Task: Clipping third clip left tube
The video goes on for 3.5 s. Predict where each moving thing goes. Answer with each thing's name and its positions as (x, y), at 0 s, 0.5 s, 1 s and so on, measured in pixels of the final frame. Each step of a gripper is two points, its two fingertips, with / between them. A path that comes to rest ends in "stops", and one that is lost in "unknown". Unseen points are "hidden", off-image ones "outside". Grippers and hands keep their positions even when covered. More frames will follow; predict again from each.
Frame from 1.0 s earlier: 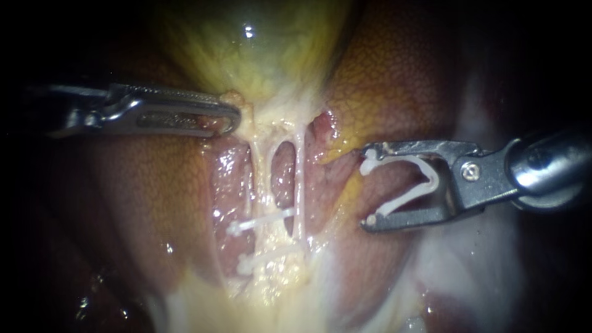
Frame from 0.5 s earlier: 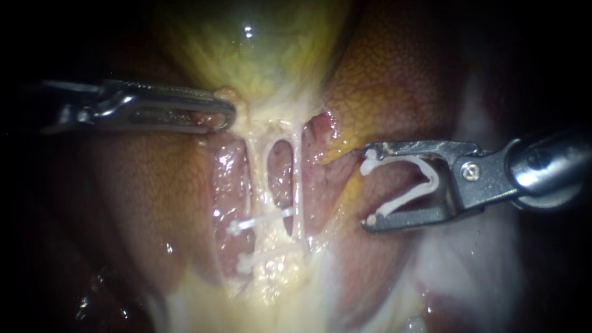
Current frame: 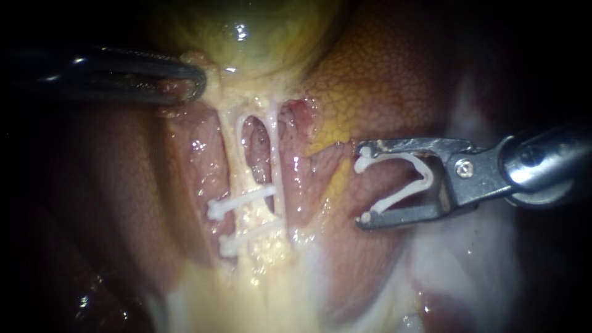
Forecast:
white surgical clip: (394, 184) (345, 177) (312, 176) (285, 174) (262, 172) (242, 169) (240, 165) (238, 160)
left gripper: (205, 77)/(201, 92) (210, 84)/(205, 99) (212, 86)/(208, 101) stops
right gripper: (356, 147)/(357, 223) (308, 143)/(308, 216) (277, 145)/(276, 214) (253, 148)/(250, 212) (230, 148)/(227, 206) (202, 152)/(209, 198) (198, 154)/(203, 189) (195, 156)/(196, 180)

